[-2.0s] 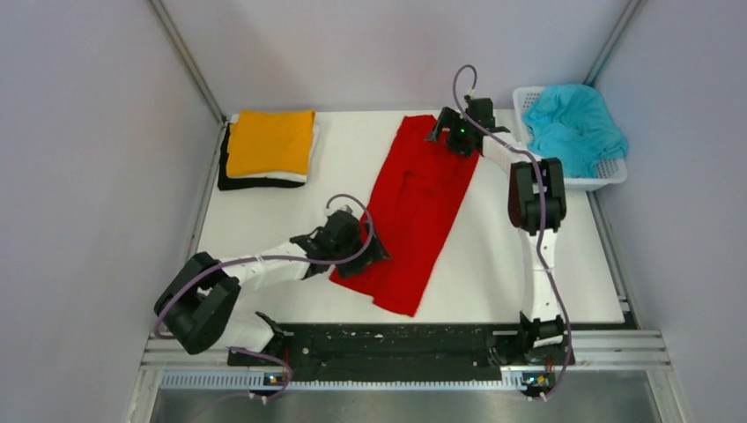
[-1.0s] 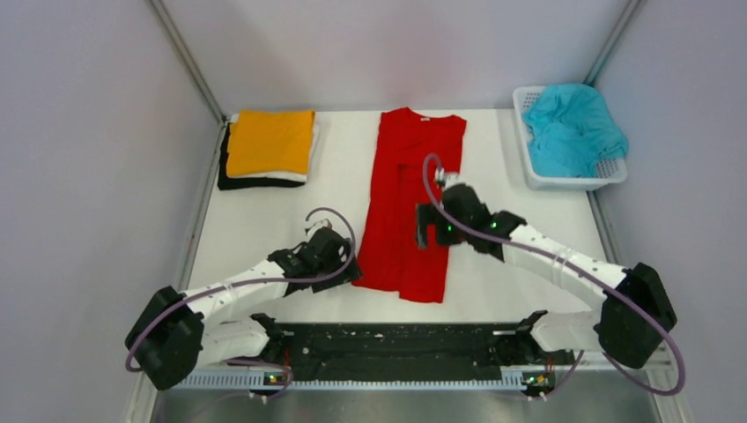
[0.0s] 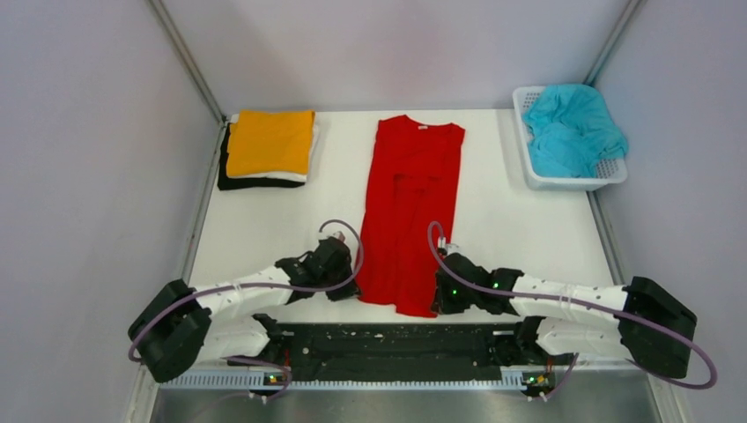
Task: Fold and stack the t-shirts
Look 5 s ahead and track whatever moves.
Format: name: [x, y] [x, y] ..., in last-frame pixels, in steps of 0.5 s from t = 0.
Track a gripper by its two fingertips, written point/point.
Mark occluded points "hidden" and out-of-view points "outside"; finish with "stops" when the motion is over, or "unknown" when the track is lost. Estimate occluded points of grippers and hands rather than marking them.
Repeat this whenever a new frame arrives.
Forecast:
red t-shirt: [410, 216] [409, 230] [412, 205] [414, 196] [413, 194] [413, 193] [412, 202] [409, 226] [406, 241] [408, 230] [407, 222]
robot's left gripper: [361, 294]/[361, 294] [359, 296]/[359, 296] [374, 220]/[374, 220] [378, 193]/[379, 193] [361, 187]/[388, 180] [345, 239]/[368, 232] [365, 238]/[365, 238] [349, 259]/[349, 259] [338, 253]/[338, 253] [363, 191]/[363, 191] [364, 180]/[376, 176]
robot's right gripper: [432, 309]/[432, 309] [433, 313]/[433, 313] [443, 242]/[443, 242] [448, 215]/[448, 215] [438, 190]/[464, 198] [432, 246]/[457, 250] [438, 249]/[447, 251] [443, 283]/[443, 283] [442, 285]/[442, 285] [461, 230]/[461, 230] [453, 208]/[464, 213]

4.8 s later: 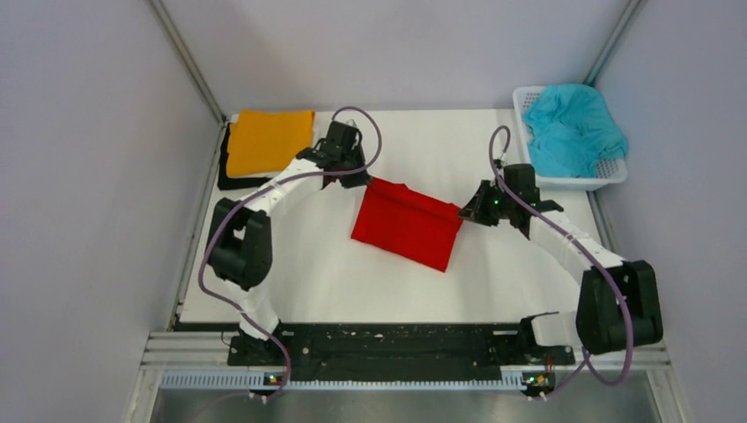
red t-shirt: [407, 223] [406, 220] [405, 219] [402, 217] [363, 188] [318, 150] [305, 129] [305, 116] [296, 115] [282, 127] [274, 133]
robot's left gripper: [369, 180]/[369, 180] [351, 186]/[379, 178] [358, 213]/[379, 209] [380, 209]/[380, 209] [326, 170]/[326, 170] [284, 119]/[285, 119] [289, 97]/[289, 97] [283, 82]/[283, 82] [273, 82]/[273, 82] [242, 118]/[242, 118] [213, 125]/[242, 114]
robot's right gripper: [460, 214]/[460, 214] [456, 189]/[482, 201] [454, 214]/[479, 224] [462, 218]/[488, 227] [467, 219]/[494, 228] [469, 220]/[498, 228] [471, 219]/[499, 228] [472, 219]/[501, 229] [473, 219]/[502, 228] [475, 221]/[505, 231] [478, 222]/[508, 232]

